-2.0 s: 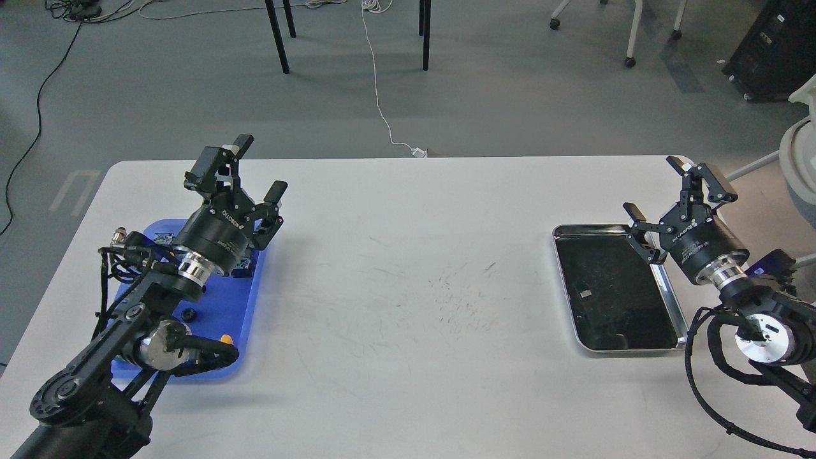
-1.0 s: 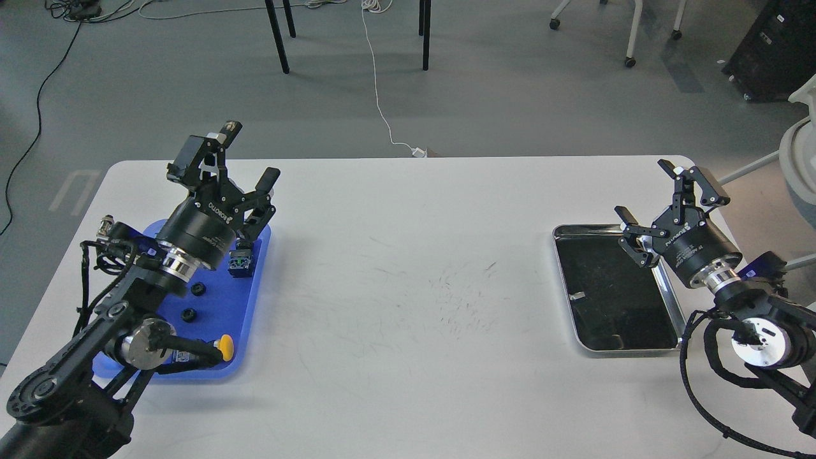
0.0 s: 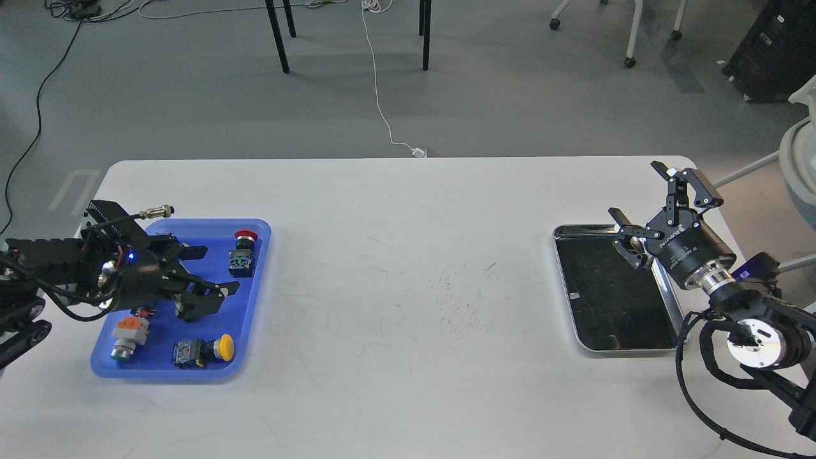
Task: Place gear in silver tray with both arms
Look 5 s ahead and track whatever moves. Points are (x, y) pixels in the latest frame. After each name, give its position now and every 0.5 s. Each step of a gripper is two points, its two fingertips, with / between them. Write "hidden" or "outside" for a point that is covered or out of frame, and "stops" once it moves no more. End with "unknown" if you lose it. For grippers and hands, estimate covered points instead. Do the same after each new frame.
small black gear: (198, 288) (198, 288) (198, 288) (198, 288) (263, 258) (408, 235) (477, 291) (446, 301) stops
robot's left gripper: (237, 284)/(207, 255) (223, 290)/(197, 264) (213, 293)/(195, 276) (205, 295)/(200, 291) (227, 211)/(222, 204) (411, 233)/(408, 226) (481, 292)/(478, 284) (449, 304)/(445, 293) (464, 300)/(448, 256) (381, 149)/(365, 171) (238, 111)/(273, 154)
robot's right gripper: (654, 164)/(614, 206) (655, 160)/(614, 203) (653, 160)/(612, 203) (652, 160)/(611, 203) (650, 155)/(608, 198) (671, 43)/(628, 99) outside/(599, 53) outside/(596, 62) (630, 4)/(599, 67) (608, 98)/(593, 150) (507, 219)/(543, 212)

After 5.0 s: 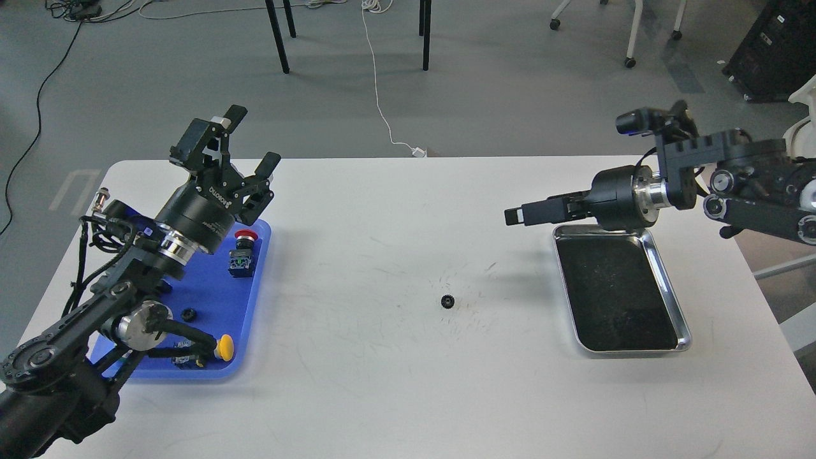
small black gear: (447, 301) (447, 301) (447, 301) (447, 301) (447, 301) (447, 300) (446, 279) (553, 237) (638, 262) (618, 263) (611, 264)
robot's left gripper: (237, 111)/(272, 154) (230, 112)/(269, 156) (235, 119)/(273, 163) (237, 127)/(275, 171) (232, 132)/(270, 175) (231, 132)/(269, 175) (231, 133)/(269, 176) (239, 129)/(277, 173) (245, 131)/(283, 174) (242, 132)/(280, 175) (216, 108)/(256, 154)
robot's right gripper: (505, 222)/(540, 213) (447, 294)/(465, 253) (450, 307)/(463, 277) (443, 308)/(457, 281) (440, 313)/(453, 291) (446, 301)/(450, 294) (440, 282)/(444, 275) (549, 241)/(554, 233) (635, 267)/(642, 260) (599, 273)/(621, 251) (564, 192)/(600, 189)

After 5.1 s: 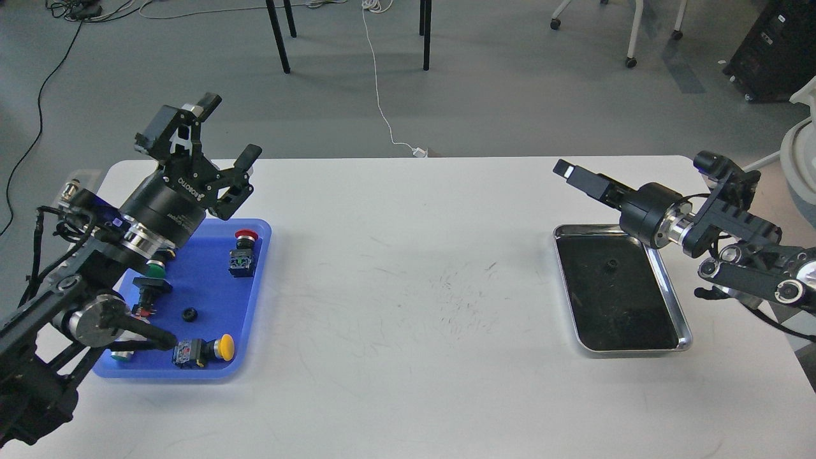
small black gear: (189, 314) (189, 314) hidden hidden (189, 314) (192, 309) (208, 282) (361, 262) (466, 303) (475, 319) (462, 320)
robot's left gripper: (214, 100)/(254, 147) (247, 242)/(214, 226) (217, 307)/(197, 283) (209, 316)/(187, 296) (199, 323)/(177, 303) (193, 317)/(186, 312) (211, 288)/(206, 283) (366, 261)/(362, 254) (488, 303)/(485, 295) (466, 321)/(463, 310) (470, 335)/(455, 291)
robot's right gripper: (558, 170)/(587, 182) (596, 122)/(575, 168) (597, 125)/(572, 171) (596, 125)/(571, 171) (593, 126)/(569, 172) (594, 125)/(570, 172) (594, 125)/(570, 171) outside/(562, 52) outside/(522, 25) outside/(530, 31) outside/(534, 33)

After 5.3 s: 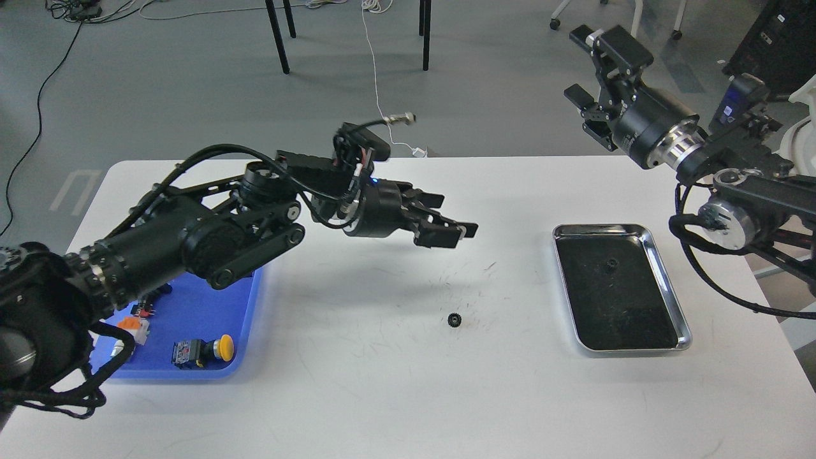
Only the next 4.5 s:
small black gear: (454, 320) (454, 320) (454, 320) (454, 320) (454, 320) (454, 320) (504, 259) (618, 286) (630, 299) (630, 300)
robot's left gripper: (474, 231)/(442, 205) (266, 104)/(286, 147) (233, 111)/(265, 153) (236, 113)/(269, 155) (236, 117)/(269, 159) (236, 117)/(268, 159) (243, 119)/(276, 160) (258, 123)/(290, 165) stops
robot's right gripper: (575, 34)/(569, 86) (520, 250)/(551, 238) (466, 320)/(486, 279) (449, 338)/(461, 302) (448, 331)/(455, 312) (448, 329)/(451, 319) (502, 261)/(507, 252) (621, 293)/(628, 285) (622, 308)/(646, 282) (581, 203)/(617, 195)

